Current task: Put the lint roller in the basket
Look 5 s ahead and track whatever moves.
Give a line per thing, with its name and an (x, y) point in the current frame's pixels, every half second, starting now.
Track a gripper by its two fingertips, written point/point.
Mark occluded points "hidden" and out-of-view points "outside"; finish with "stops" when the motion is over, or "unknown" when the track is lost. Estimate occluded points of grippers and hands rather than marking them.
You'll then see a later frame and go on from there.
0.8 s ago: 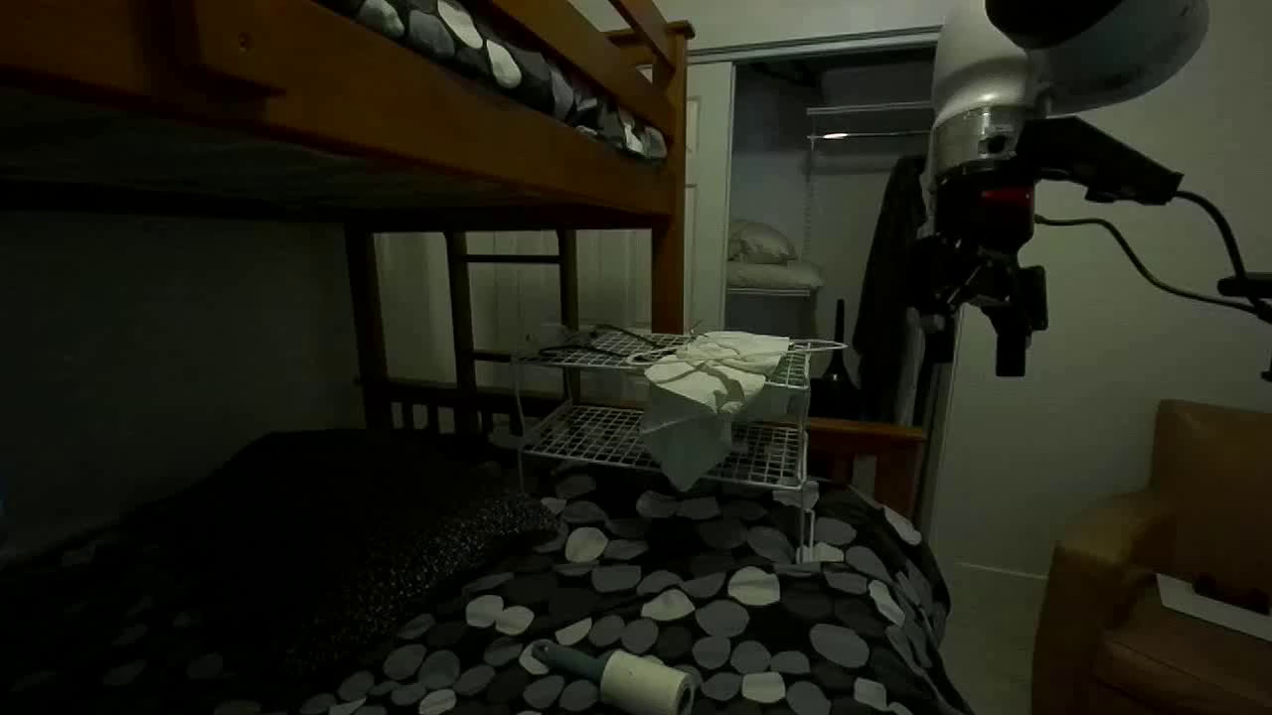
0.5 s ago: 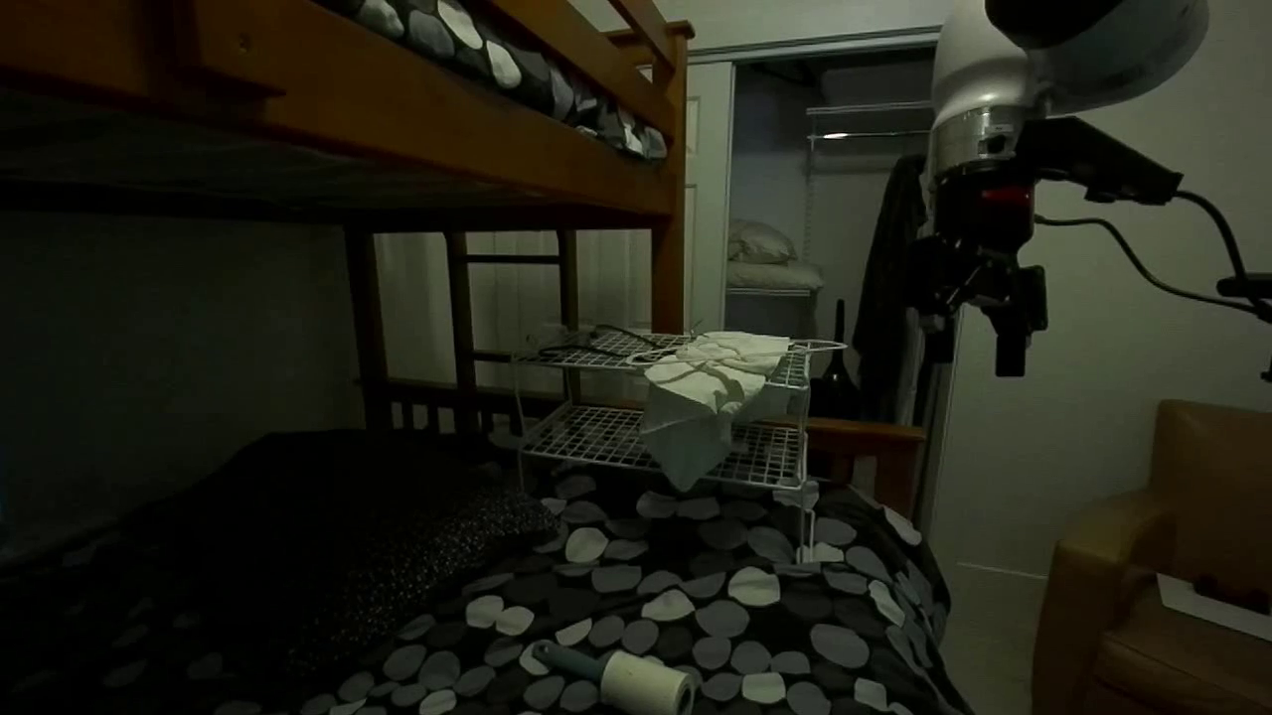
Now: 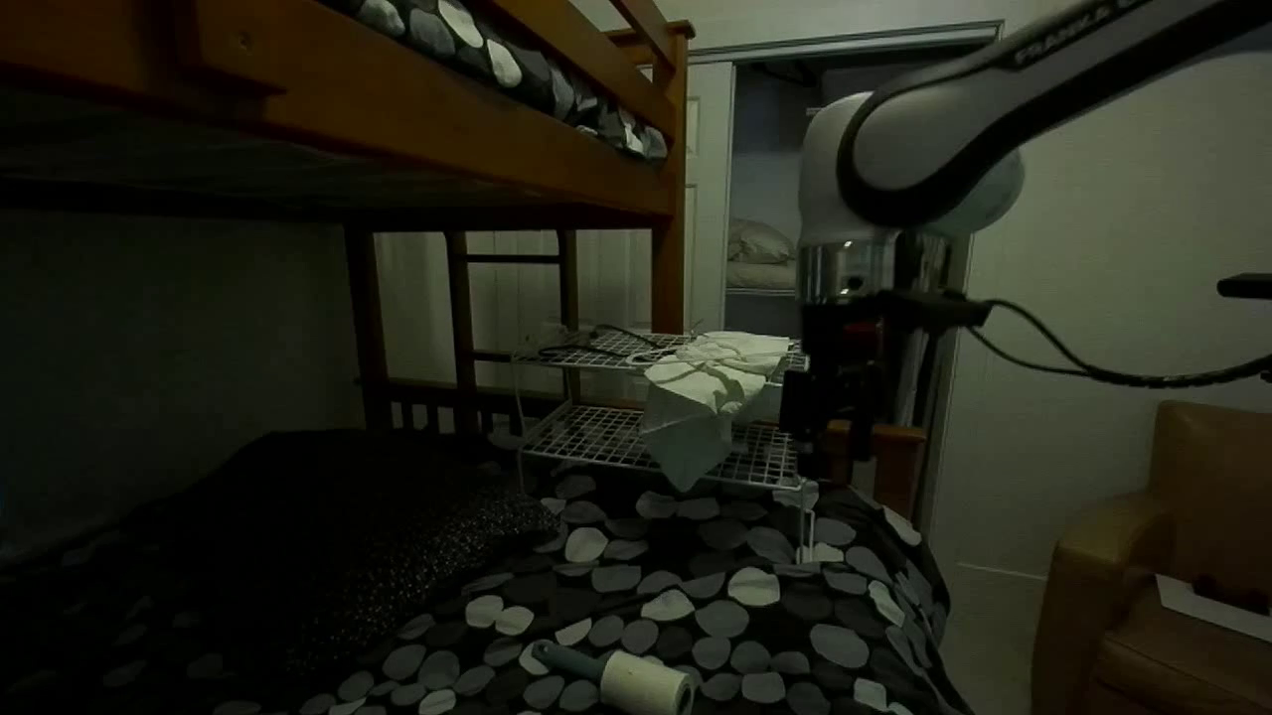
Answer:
lint roller with blue handle: (618, 677) (618, 677) (618, 677) (618, 677) (605, 660) (587, 636) (559, 600) (527, 565) (441, 554) (371, 589) (338, 641)
gripper: (860, 458)/(813, 475) (777, 574)/(740, 614) (709, 633)/(668, 671) (665, 662)/(623, 705) (663, 676)/(635, 708) (641, 624)/(621, 652) (627, 559)/(627, 581) (598, 564)/(604, 587) (525, 565)/(555, 584) (469, 623)/(535, 620) outside/(611, 686)

